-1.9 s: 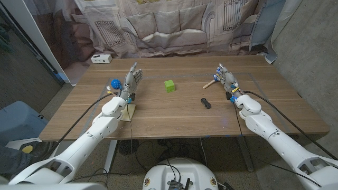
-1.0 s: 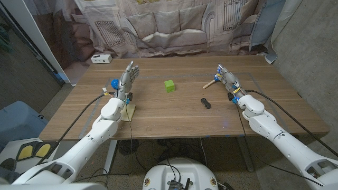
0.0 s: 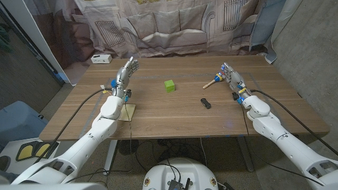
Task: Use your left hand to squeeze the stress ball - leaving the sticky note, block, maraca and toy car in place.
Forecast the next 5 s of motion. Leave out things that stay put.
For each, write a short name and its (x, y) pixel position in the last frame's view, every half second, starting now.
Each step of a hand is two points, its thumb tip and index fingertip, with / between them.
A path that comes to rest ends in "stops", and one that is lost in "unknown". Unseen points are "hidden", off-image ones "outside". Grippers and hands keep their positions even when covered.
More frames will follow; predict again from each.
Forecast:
left robot hand: (132, 57)/(136, 60) (129, 57)/(129, 58) (125, 57)/(121, 56) (123, 56)/(117, 54) (124, 59)/(116, 55) (122, 61)/(114, 58) (121, 64)/(111, 60) (119, 67)/(109, 62) (118, 69)/(108, 63) (118, 71)/(108, 65) (118, 74)/(109, 65)

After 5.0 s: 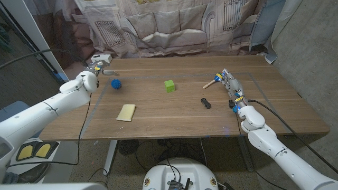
blue stress ball: (116, 84) (116, 84) (116, 84) (116, 84) (116, 84) (116, 84) (116, 84) (116, 84) (116, 82) (115, 79) (115, 75)
left robot hand: (118, 74)/(109, 65) (117, 78)/(109, 68) (118, 80)/(110, 70) (119, 82)/(111, 73) (120, 83)/(112, 75) (120, 85)/(113, 77) (120, 87)/(114, 79) (120, 87)/(114, 79) (119, 86)/(114, 78) (118, 83)/(114, 75) (118, 79)/(113, 72)

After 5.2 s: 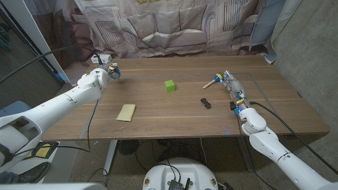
blue stress ball: (115, 74) (114, 69) (115, 69) (118, 72) (120, 74) (120, 74) (121, 75) (122, 75) stops
left robot hand: (118, 78)/(113, 70) (117, 74)/(113, 66) (118, 73)/(114, 65) (120, 76)/(118, 68) (122, 78)/(125, 73) (122, 79)/(126, 74) (123, 79)/(127, 74) (124, 80)/(127, 74) (125, 79)/(127, 73) (127, 78)/(127, 71) (128, 78)/(126, 71)

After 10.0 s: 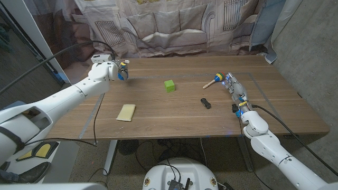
blue stress ball: (122, 75) (121, 75) (119, 75) (118, 76) (117, 77) (115, 79) (115, 81) (115, 82) stops
left robot hand: (125, 80)/(127, 74) (124, 80)/(126, 74) (122, 80)/(123, 74) (121, 80)/(121, 73) (120, 82)/(119, 74) (118, 83)/(117, 75) (117, 84)/(116, 77) (118, 86)/(117, 78) (120, 87)/(119, 78) (121, 86)/(119, 78) (123, 85)/(120, 77)

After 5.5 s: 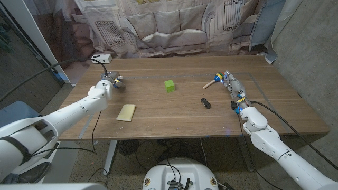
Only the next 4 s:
left robot hand: (124, 85)/(120, 77) (125, 82)/(119, 73) (126, 79)/(118, 70) (127, 75)/(117, 66) (129, 71)/(120, 65) (131, 67)/(122, 65) (132, 63)/(125, 62) (140, 61)/(135, 62) (147, 60)/(145, 63)
right robot hand: (227, 71)/(224, 74) (226, 71)/(223, 75) (225, 71)/(223, 75) (224, 71)/(222, 75) (224, 70)/(222, 73) (224, 69)/(221, 72) (223, 67)/(221, 70) (225, 65)/(221, 67) (224, 64)/(221, 67)

